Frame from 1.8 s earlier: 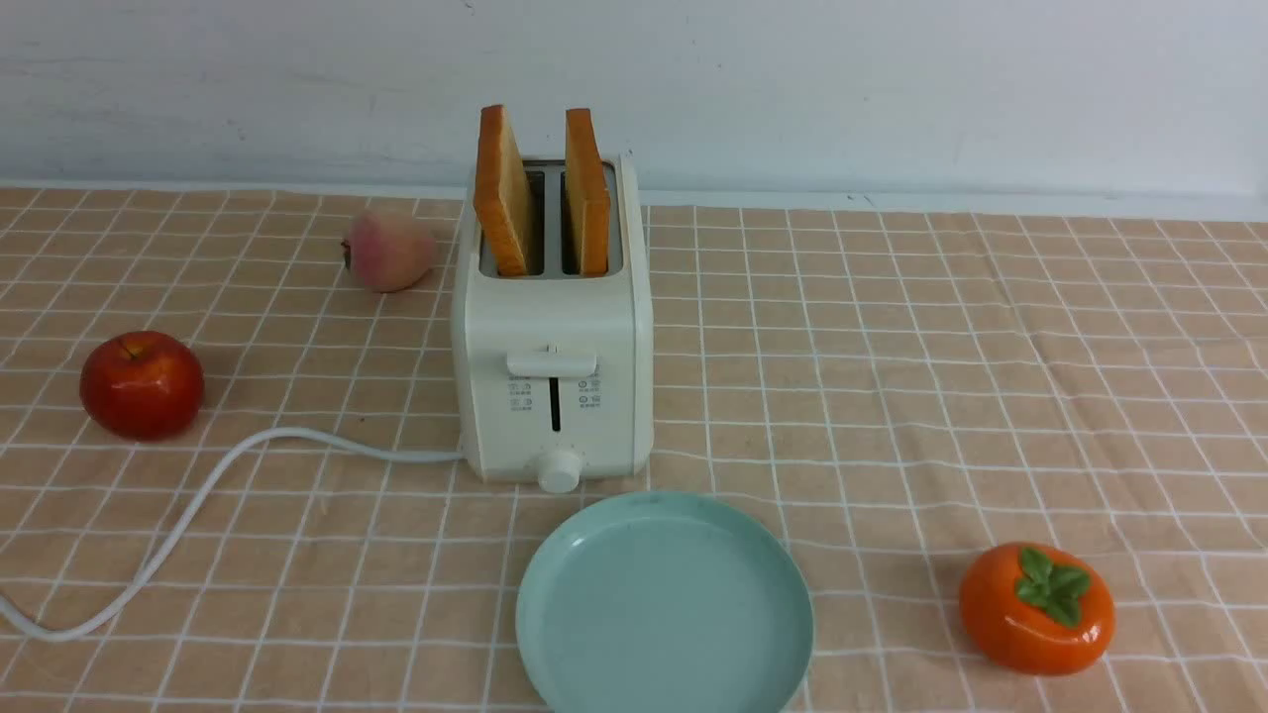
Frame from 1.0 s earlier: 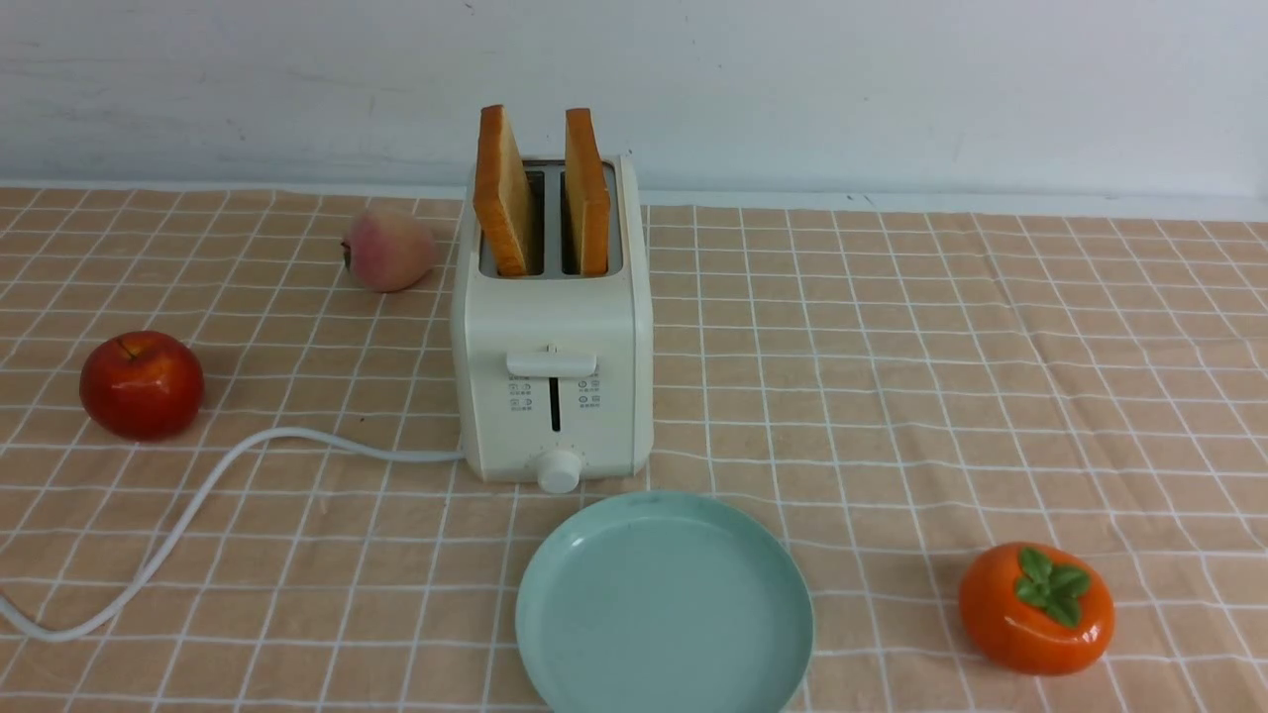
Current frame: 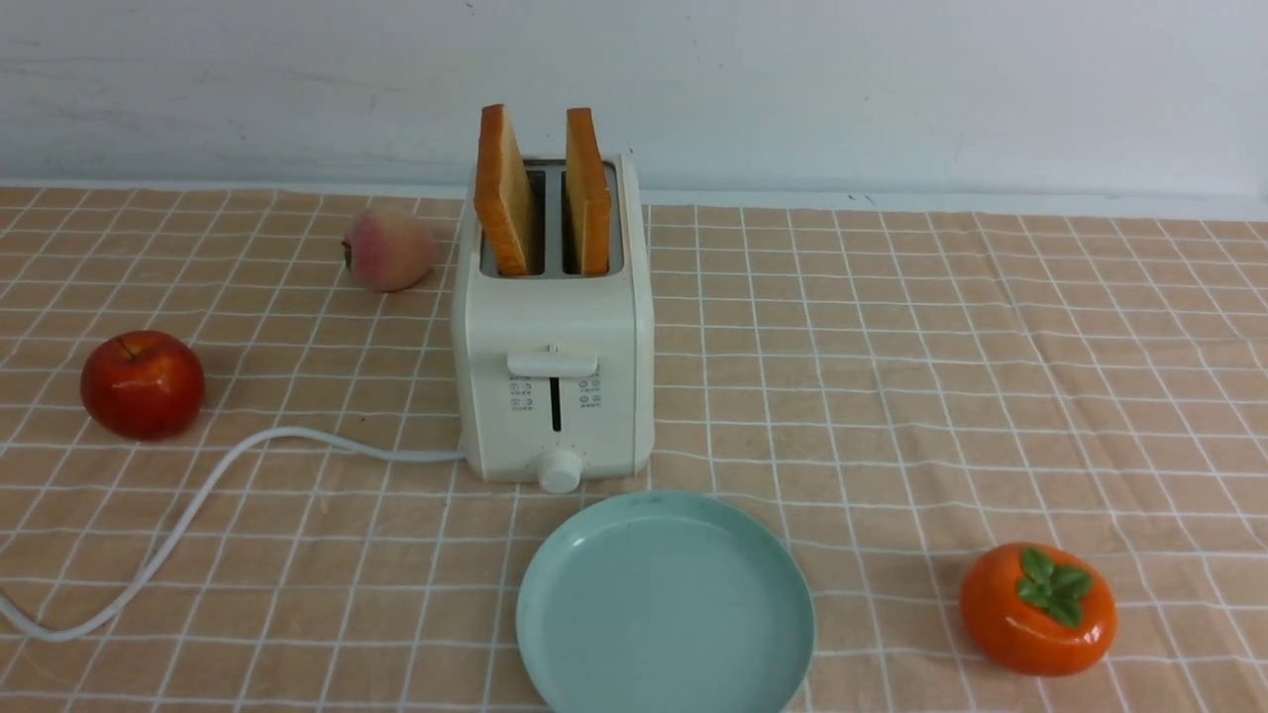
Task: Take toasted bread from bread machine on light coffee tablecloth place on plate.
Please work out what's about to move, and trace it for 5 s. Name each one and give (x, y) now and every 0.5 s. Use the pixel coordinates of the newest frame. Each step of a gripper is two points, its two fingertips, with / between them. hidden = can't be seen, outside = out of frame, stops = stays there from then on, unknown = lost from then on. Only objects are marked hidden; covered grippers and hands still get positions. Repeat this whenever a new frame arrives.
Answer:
toasted bread slice: (586, 206) (586, 206) (586, 206) (586, 206) (586, 206) (586, 206) (586, 110) (758, 93) (713, 469) (681, 587) (713, 610)
robot's left gripper: outside outside outside outside/(15, 620) (4, 681)/(70, 652) (33, 688)/(98, 664) (36, 689)/(101, 665) (37, 688)/(102, 663) (37, 688)/(102, 663) (53, 690)/(117, 665) (118, 616)/(175, 591)
robot's right gripper: outside outside outside (854, 312)/(894, 316) (541, 163)/(612, 165) (535, 179)/(600, 182) (574, 167)/(586, 167) outside (735, 431)/(750, 430) (649, 510)/(686, 526) (769, 425)/(864, 415)

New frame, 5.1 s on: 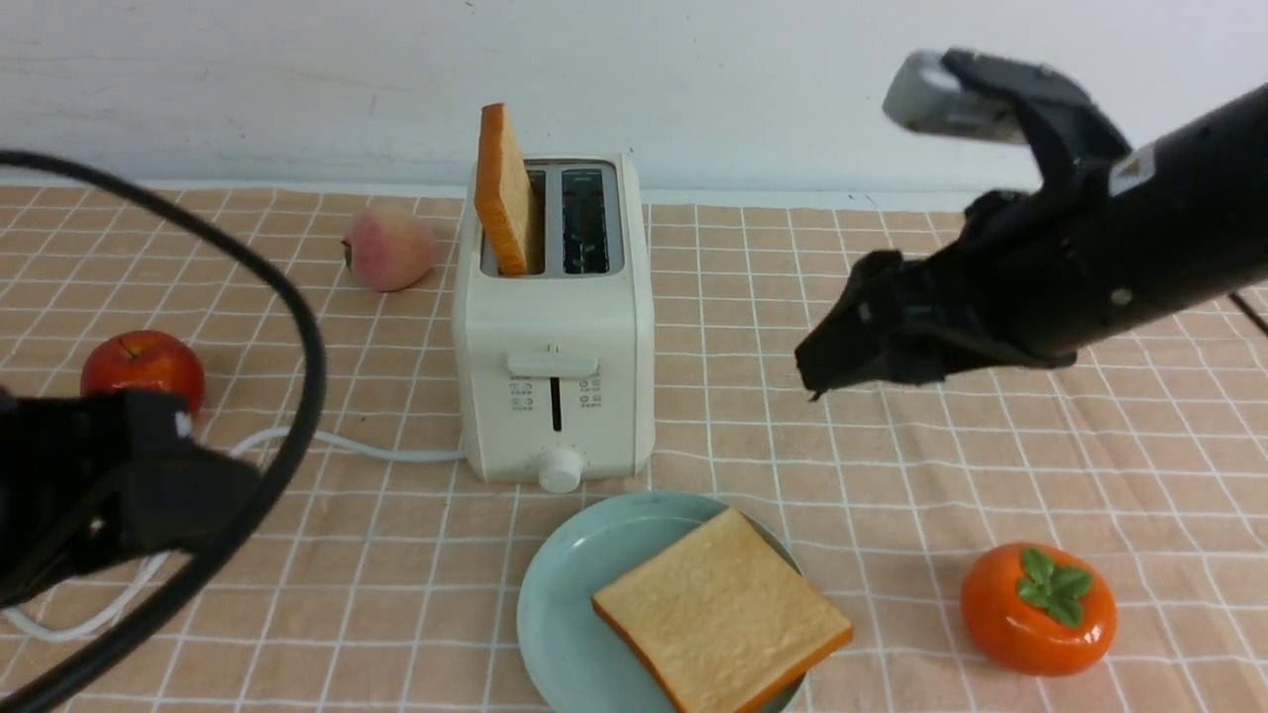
toasted bread slice: (721, 614) (721, 614) (721, 614) (721, 614) (721, 614) (721, 614) (721, 614) (744, 626) (757, 632) stops
toasted bread slice: (505, 204) (505, 204) (505, 204) (524, 208) (620, 229) (715, 250) (656, 549) (654, 581) (651, 604) stops
light teal plate: (666, 608) (666, 608) (666, 608) (666, 608) (666, 608) (666, 608) (666, 608) (684, 612) stops
robot's left gripper: (199, 529)/(248, 507) (368, 250)/(431, 229) (441, 161)/(526, 147) (486, 209)/(545, 202) outside (614, 268)/(629, 265) (614, 552)/(624, 546) (631, 596)/(651, 582) (428, 508)/(507, 468) (161, 429)/(188, 423) (57, 441)/(57, 441)
robot's right gripper: (799, 374)/(891, 361) (1015, 197)/(1083, 174) (1113, 180)/(1191, 159) (1151, 214)/(1233, 184) (1166, 225)/(1249, 192) (1184, 247)/(1266, 211) (1185, 247)/outside (1180, 248)/(1264, 213) (1205, 279)/outside outside outside

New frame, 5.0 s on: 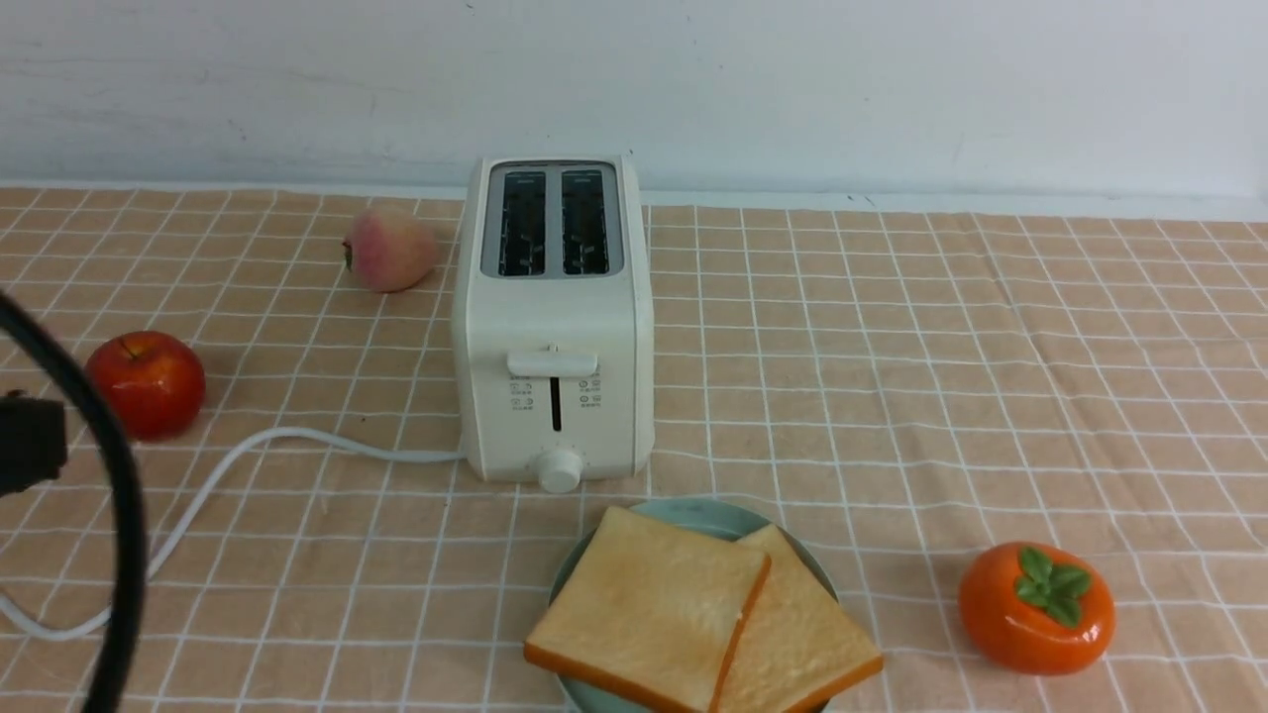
robot's left gripper: (57, 441)/(57, 441) (74, 654)/(74, 654) (102, 685)/(102, 685) (29, 656)/(30, 656) outside outside stops

